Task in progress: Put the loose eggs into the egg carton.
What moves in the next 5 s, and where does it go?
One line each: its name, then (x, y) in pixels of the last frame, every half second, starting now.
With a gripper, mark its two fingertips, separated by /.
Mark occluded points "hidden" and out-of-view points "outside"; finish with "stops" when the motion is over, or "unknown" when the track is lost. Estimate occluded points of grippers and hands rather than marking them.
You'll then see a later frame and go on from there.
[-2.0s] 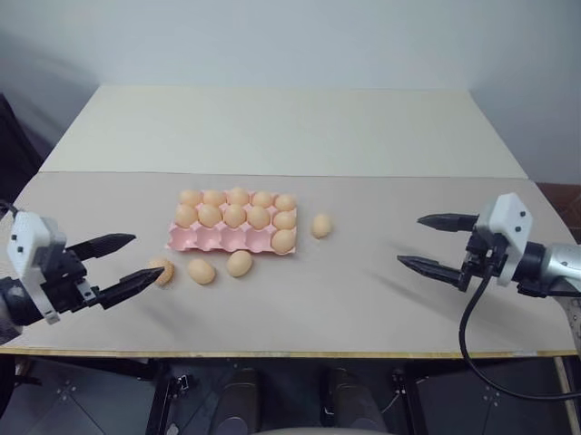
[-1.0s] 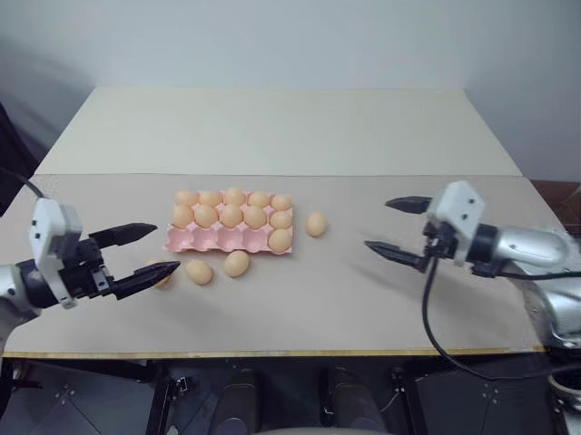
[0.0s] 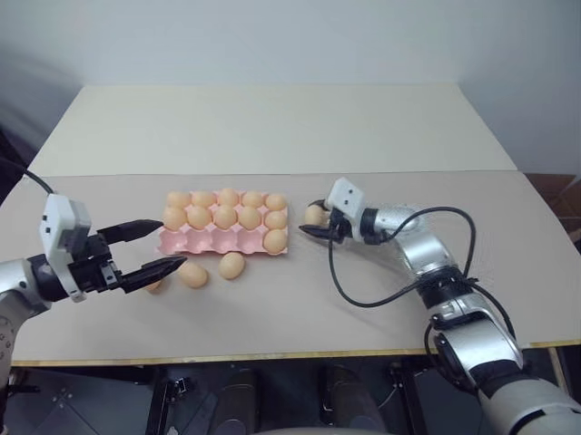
brown egg: (315, 217) (239, 220) (242, 238) (244, 238) (244, 238) (244, 238) (246, 238) stops
left gripper: (164, 223)/(187, 258) (146, 217)/(171, 250) (146, 217)/(172, 250) (161, 228)/(185, 261) (177, 242)/(200, 275) (192, 256)/(214, 288) (210, 257)/(233, 287) (224, 262)/(234, 276) (215, 259)/(228, 277) (212, 249)/(234, 276) (221, 243)/(244, 271)
right gripper: (309, 205)/(299, 227) (232, 205)/(221, 236) (242, 186)/(225, 223) (284, 186)/(267, 229) (330, 209)/(315, 254) (375, 231)/(364, 278) (376, 230)/(363, 278) (377, 229)/(362, 276) (375, 229)/(360, 277) stops

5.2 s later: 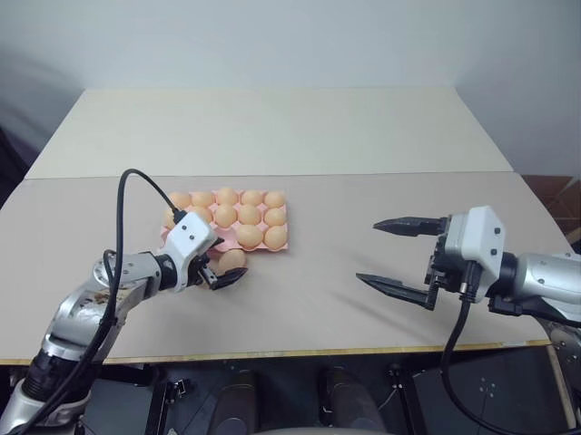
brown egg: (232, 262) (231, 261) (230, 260) (231, 260) (233, 261) (228, 256) (222, 241) (225, 227) stops
left gripper: (224, 240)/(248, 269) (226, 244)/(247, 274) (226, 246)/(247, 277) (225, 247)/(245, 277) (225, 248)/(242, 273) (222, 245)/(236, 262) (215, 227)/(232, 248) (206, 205)/(230, 233) (151, 201)/(179, 235) (165, 222)/(190, 255) (180, 243)/(201, 275)
right gripper: (372, 226)/(355, 275) (372, 226)/(355, 274) (373, 225)/(355, 273) (373, 222)/(355, 271) (373, 221)/(355, 270) (373, 221)/(355, 270) (374, 219)/(356, 268) (376, 216)/(356, 265) (384, 209)/(364, 254) (386, 210)/(367, 255) (389, 212)/(369, 257)

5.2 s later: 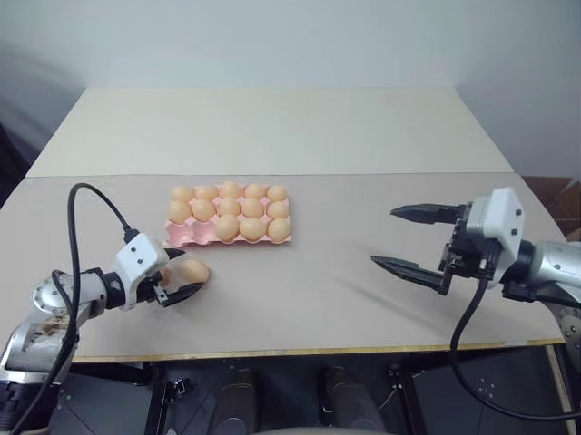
brown egg: (195, 272) (189, 252) (199, 226) stops
brown egg: (158, 275) (160, 274) (152, 275) (149, 275) (153, 273) (153, 273) (152, 275) (164, 256) (180, 279) (151, 276) (149, 285)
left gripper: (186, 252)/(205, 283) (181, 243)/(198, 263) (190, 215)/(209, 237) (161, 190)/(191, 220) (124, 234)/(160, 263) (108, 254)/(146, 275) (143, 275)/(181, 285) (151, 265)/(168, 271) (165, 225)/(182, 236) (151, 226)/(180, 240) (145, 222)/(180, 241)
right gripper: (389, 212)/(370, 257) (391, 211)/(371, 256) (391, 208)/(371, 253) (396, 202)/(374, 247) (394, 205)/(375, 248) (393, 206)/(376, 249) (392, 209)/(374, 254) (397, 208)/(378, 254) (398, 210)/(379, 256) stops

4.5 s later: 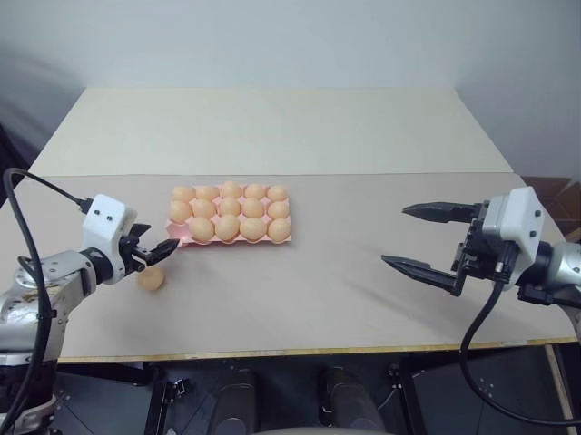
brown egg: (151, 276) (149, 285) (155, 278) (162, 277) (177, 271) (201, 258) (216, 253) (218, 253) (218, 253) (221, 255) (186, 239)
left gripper: (151, 226)/(180, 240) (145, 222)/(180, 241) (139, 254)/(173, 275) (144, 274)/(175, 293) (161, 283)/(172, 290) (157, 287)/(174, 298) (173, 273)/(203, 287) (207, 265)/(240, 271) (207, 257)/(245, 259) (208, 256)/(236, 256) (173, 241)/(202, 243)

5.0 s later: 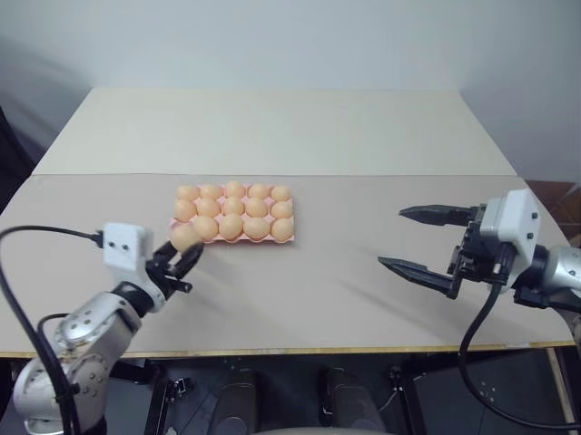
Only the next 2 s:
brown egg: (186, 239) (179, 231) stops
left gripper: (173, 241)/(202, 243) (163, 227)/(196, 230) (149, 222)/(186, 233) (154, 231)/(187, 261) (152, 233)/(186, 263)

